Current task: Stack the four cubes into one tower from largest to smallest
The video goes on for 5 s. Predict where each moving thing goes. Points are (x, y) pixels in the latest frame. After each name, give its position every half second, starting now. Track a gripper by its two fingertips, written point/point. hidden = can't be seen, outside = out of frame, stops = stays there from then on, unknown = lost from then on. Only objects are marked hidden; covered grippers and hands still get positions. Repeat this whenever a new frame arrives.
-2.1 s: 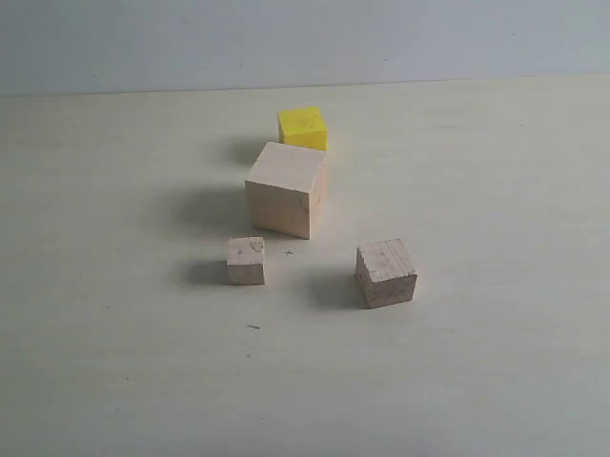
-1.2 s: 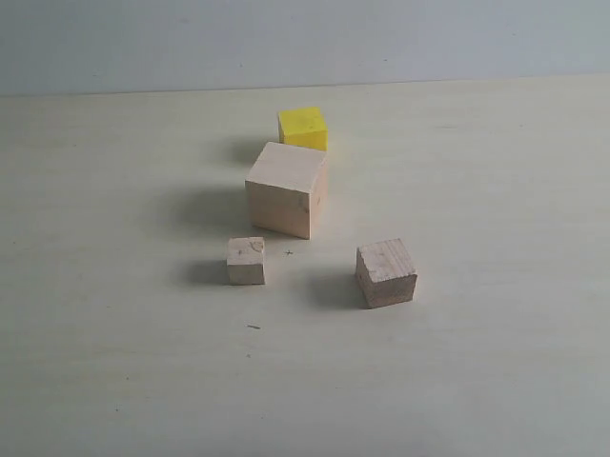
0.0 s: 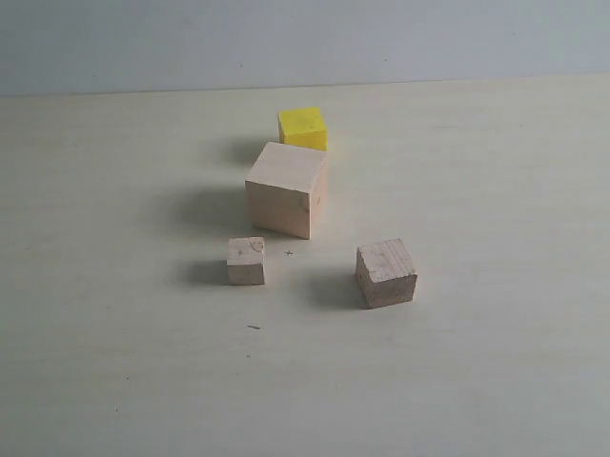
large wooden cube: (287, 189) (287, 189) (287, 189) (287, 189) (287, 189) (287, 189) (286, 194) (286, 203) (291, 207) stops
robot's left gripper: outside outside (124, 118)/(125, 118) (141, 124)/(150, 126) (170, 123)/(223, 122) (242, 100)/(287, 96) (256, 139)/(296, 138) (238, 155)/(277, 158) (257, 154)/(295, 157) (263, 144)/(300, 151) (257, 135)/(293, 143)
robot's right gripper: outside outside (497, 220)/(498, 220) (480, 203)/(481, 203) (480, 192)/(480, 192) (480, 225)/(480, 226) (481, 245)/(481, 245) (481, 245)/(481, 245) (481, 245)/(481, 245) (480, 235)/(481, 235) (481, 236)/(481, 237)

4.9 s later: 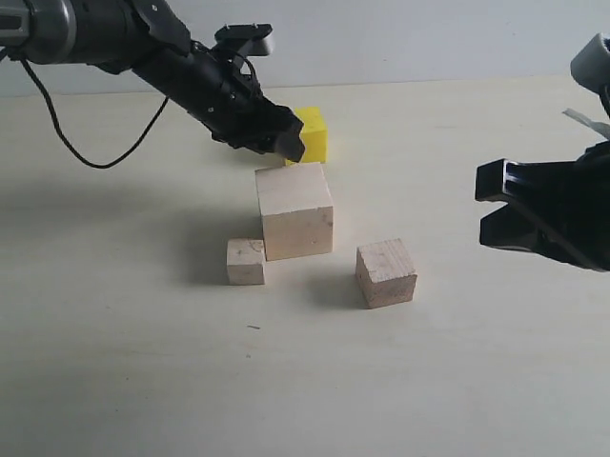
small wooden cube: (246, 261) (246, 261) (246, 260) (247, 258) (245, 252) (243, 248) (242, 247) (233, 244) (209, 237) (181, 234) (165, 236)
robot's left gripper: (265, 145)/(301, 154) (217, 153)/(254, 157) (201, 210)/(241, 220) (239, 233)/(278, 251) (239, 227)/(278, 245) (236, 210)/(275, 229) (234, 206)/(273, 225) (231, 219)/(268, 241) (205, 222)/(240, 249) (149, 213)/(188, 233) (133, 202)/(185, 226)
robot's right gripper: (480, 234)/(480, 234) (483, 238)/(483, 239) (483, 238)/(483, 238) (485, 252)/(485, 252) (485, 252)/(485, 252) (485, 253)/(485, 253) (485, 253)/(485, 254) stops

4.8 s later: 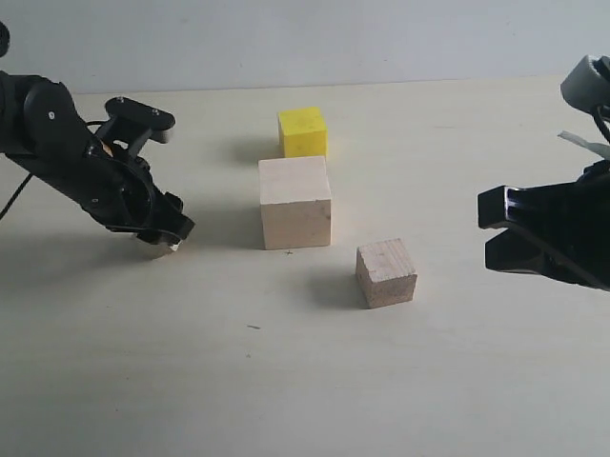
small wooden cube: (160, 235) (171, 238) stops
robot's left gripper: (138, 214)/(179, 234) (132, 187)/(188, 209) (144, 162)/(186, 174) (112, 98)/(145, 105) (85, 56)/(92, 57) outside outside outside outside outside outside
robot's right gripper: (486, 260)/(486, 260) (486, 258)/(486, 258) (470, 196)/(470, 196) (428, 70)/(428, 70) (402, 149)/(402, 149) (370, 5)/(370, 5) (288, 40)/(338, 39) (276, 90)/(327, 88) (270, 94)/(329, 93) (270, 97)/(328, 97) (273, 114)/(329, 113)

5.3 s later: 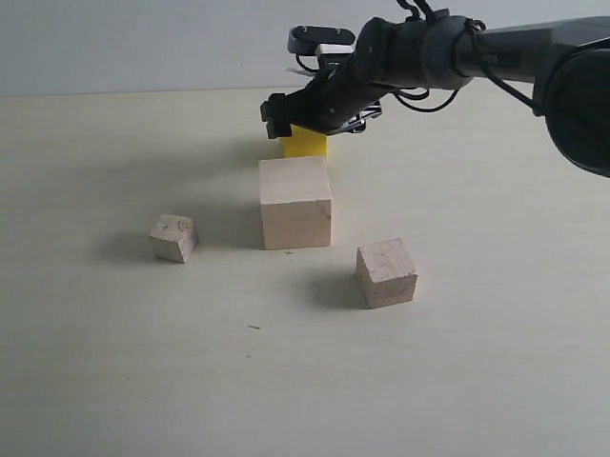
yellow cube: (302, 135) (301, 135) (326, 116) (315, 113) (268, 128) (282, 125) (296, 123) (282, 156) (313, 145) (308, 144) (307, 118)
robot's right gripper: (276, 130)/(330, 129) (282, 134)/(325, 132) (307, 93)/(356, 88) (262, 87)/(324, 96) (237, 104)/(299, 114) outside (263, 70)/(331, 72) (253, 137)/(312, 139) (285, 131)/(342, 130) (280, 130)/(338, 131) (281, 121)/(335, 100)

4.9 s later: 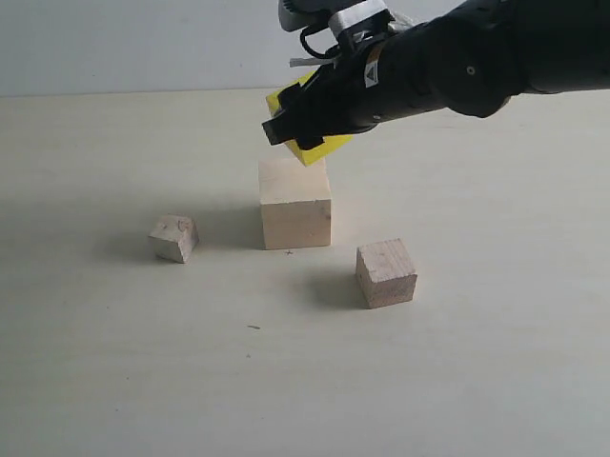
yellow cube: (308, 118) (304, 119) (287, 88) (319, 67) (323, 93) (320, 131) (312, 152) (296, 149) (296, 156) (295, 164) (295, 165)
robot's right gripper: (282, 124)/(336, 100) (276, 116)/(332, 100) (263, 66)/(321, 84) (290, 33)/(349, 56) (270, 108)/(330, 120) (292, 121)/(353, 128) (269, 130)/(331, 134) (268, 143)/(328, 146) (267, 149)/(326, 151) (264, 149)/(326, 150) (262, 145)/(327, 148)

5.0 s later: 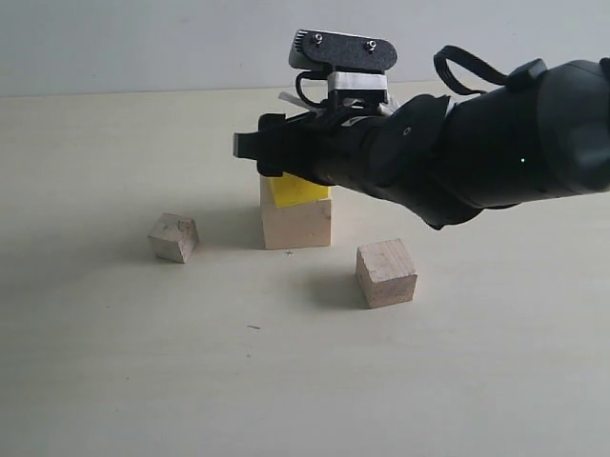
robot's right gripper: (262, 145)/(327, 148) (271, 78)/(315, 79) (307, 152)/(307, 152) (291, 210)/(291, 210) (282, 202)/(283, 202) (282, 198)/(282, 198) (261, 193)/(262, 193) (394, 52)/(395, 52) (362, 230)/(362, 230) (373, 227)/(400, 218) (357, 255)/(418, 236)

